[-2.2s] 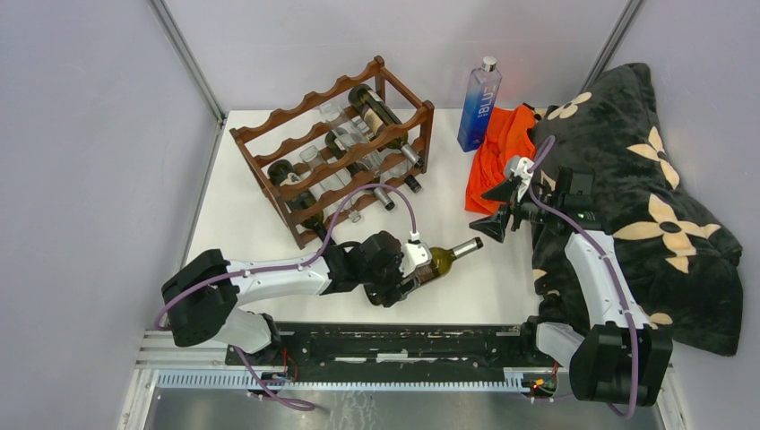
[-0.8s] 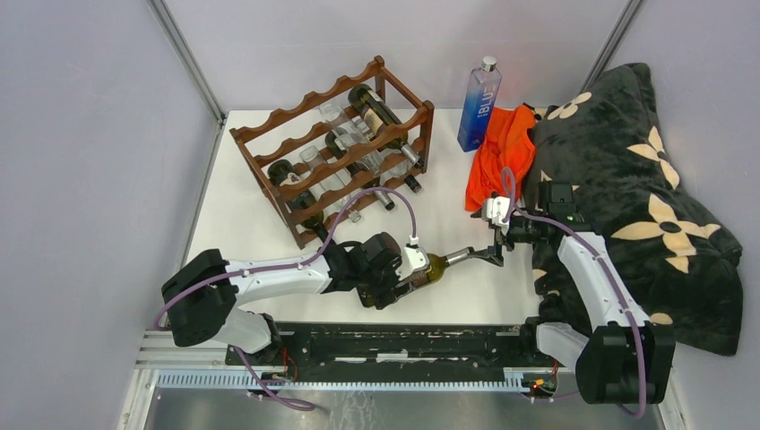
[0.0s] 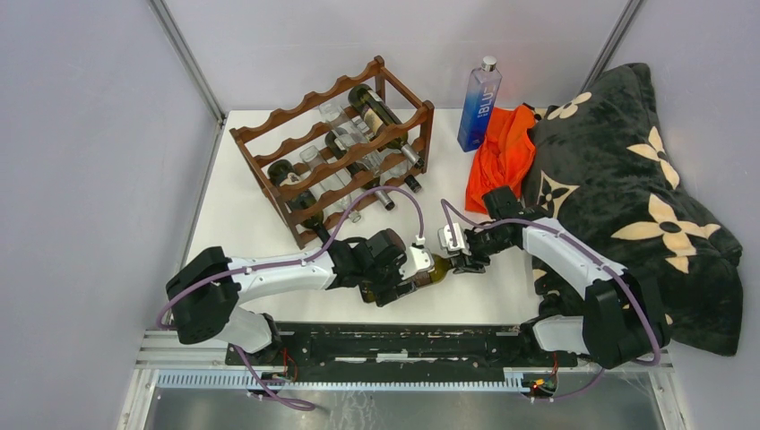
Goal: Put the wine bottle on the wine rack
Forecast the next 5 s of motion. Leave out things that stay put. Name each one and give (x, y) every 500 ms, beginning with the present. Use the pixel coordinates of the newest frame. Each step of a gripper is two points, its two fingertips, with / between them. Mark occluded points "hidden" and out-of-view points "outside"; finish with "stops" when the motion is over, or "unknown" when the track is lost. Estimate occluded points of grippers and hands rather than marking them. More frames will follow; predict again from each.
robot's left gripper: (387, 271)/(396, 297) (388, 270)/(397, 296) (387, 269)/(396, 296) (388, 265)/(398, 292) (388, 253)/(402, 285) (385, 245)/(402, 277) (384, 233)/(405, 265) (384, 220)/(407, 252) (381, 217)/(405, 248) (380, 214)/(405, 244) (363, 190)/(392, 216)

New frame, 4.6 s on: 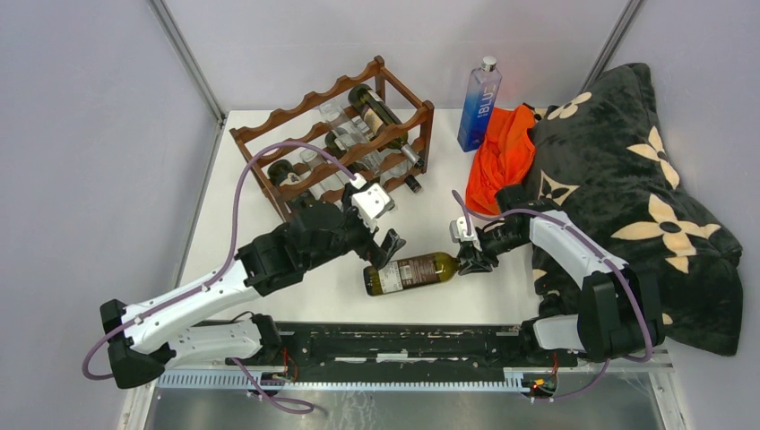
green wine bottle with brown label: (419, 271) (417, 262) (415, 253) (407, 244) (397, 221) (388, 205) (375, 196) (359, 186) (339, 171) (329, 161) (324, 156)
robot's left gripper: (378, 210)/(404, 240) (359, 184)/(388, 209) (359, 178)/(389, 203) (354, 175)/(384, 200) (348, 169)/(381, 193) (346, 169)/(379, 193) (343, 168)/(376, 192) (339, 171)/(372, 195) (333, 174)/(367, 197) (324, 176)/(360, 196) (316, 176)/(353, 195)
robot's right gripper: (458, 272)/(455, 261) (457, 271)/(454, 260) (453, 262)/(453, 252) (447, 259)/(447, 249) (430, 238)/(433, 229) (420, 227)/(424, 220) (403, 223)/(408, 217) (383, 217)/(389, 211) (359, 202)/(367, 198) (349, 195)/(358, 191) (343, 188)/(352, 185)

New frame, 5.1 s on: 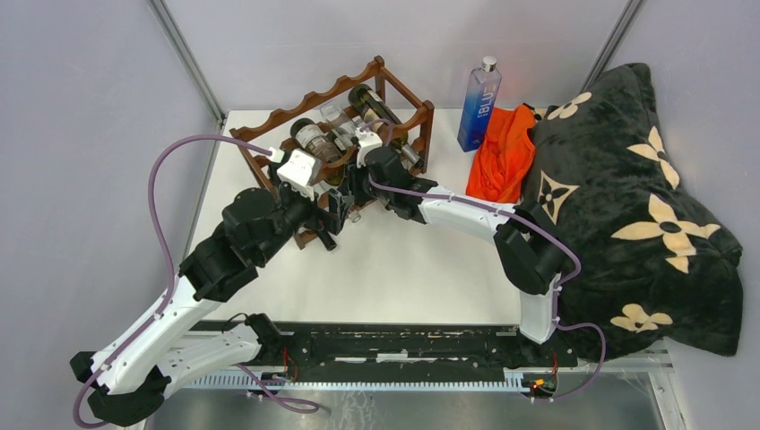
robot's left gripper: (315, 177)/(352, 195) (315, 177)/(352, 195) (315, 177)/(352, 196) (320, 180)/(355, 200) (346, 199)/(375, 220) (366, 218)/(390, 237) (377, 235)/(396, 251) (387, 253)/(411, 271) (383, 251)/(407, 268) stops
robot's right gripper: (341, 187)/(350, 184) (337, 184)/(346, 181) (332, 184)/(349, 178) (354, 199)/(367, 186) (419, 228)/(423, 202) (439, 237)/(443, 211) stops

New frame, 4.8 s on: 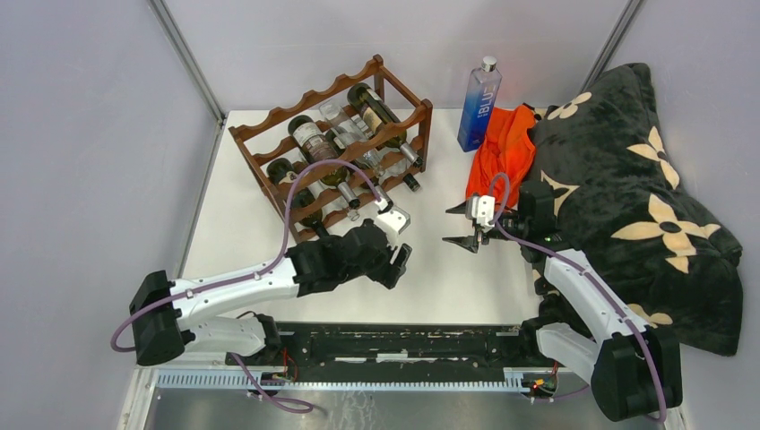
robot's left gripper: (381, 252)/(404, 269) (380, 233)/(400, 249) (365, 212)/(383, 225) (362, 205)/(380, 217) (360, 202)/(379, 214) (372, 203)/(392, 218) (370, 176)/(397, 198) (352, 174)/(382, 198) (348, 184)/(378, 205) stops
robot's right gripper: (443, 238)/(446, 212) (443, 239)/(446, 213) (443, 239)/(446, 213) (444, 240)/(446, 215) (443, 242)/(446, 217) (445, 244)/(447, 218) (448, 243)/(452, 214) (454, 206)/(463, 169) (457, 180)/(473, 146) (458, 154)/(479, 122) (461, 135)/(487, 109)

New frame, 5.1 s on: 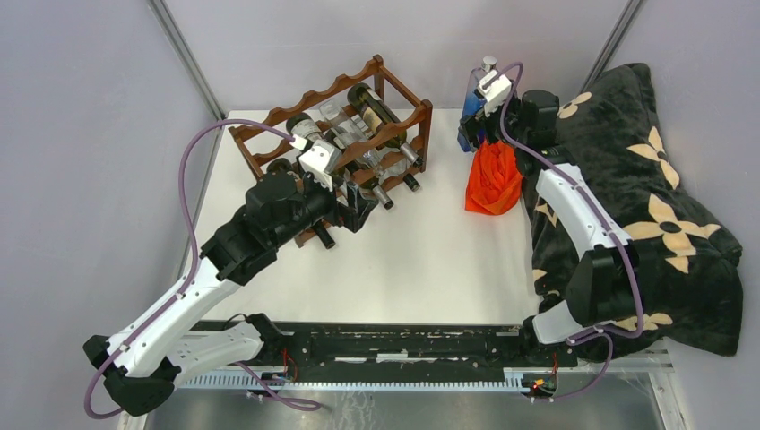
blue square glass bottle: (479, 106) (479, 106) (479, 106) (477, 107) (476, 111) (475, 138) (467, 189) (456, 229) (453, 245) (452, 244) (447, 246)
robot's left gripper: (344, 180)/(376, 198) (340, 179)/(373, 197) (340, 179)/(373, 197) (342, 181)/(374, 199) (347, 190)/(376, 209) (363, 212)/(386, 234) (378, 228)/(396, 252) (405, 253)/(424, 279) (407, 248)/(431, 271) (415, 250)/(440, 274) (424, 250)/(446, 272)
robot's right gripper: (462, 128)/(490, 105) (472, 81)/(506, 72) (472, 87)/(505, 80) (469, 91)/(496, 83) (471, 94)/(491, 86) (483, 108)/(504, 102) (474, 172)/(489, 168) (470, 204)/(479, 202) (469, 215)/(477, 216) stops

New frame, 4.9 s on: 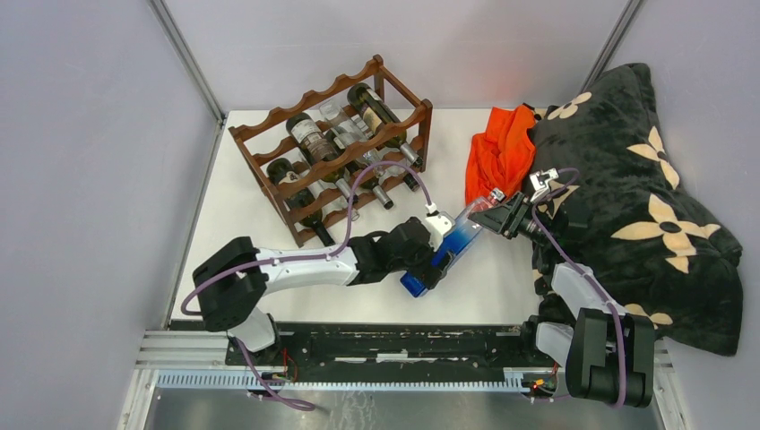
blue square glass bottle: (449, 246) (434, 249) (420, 252) (408, 260) (407, 265) (406, 269) (404, 272) stops
robot's left gripper: (422, 250)/(445, 273) (431, 252)/(447, 269) (404, 257)/(419, 275) (387, 262)/(400, 281) (382, 268)/(393, 289) stops
robot's right gripper: (470, 214)/(476, 216) (470, 214)/(476, 216) (470, 225)/(483, 216) (481, 252)/(492, 227) (483, 258)/(486, 220) (471, 275)/(463, 237) (464, 274)/(453, 237) (454, 270)/(445, 234) (446, 281)/(434, 248) stops

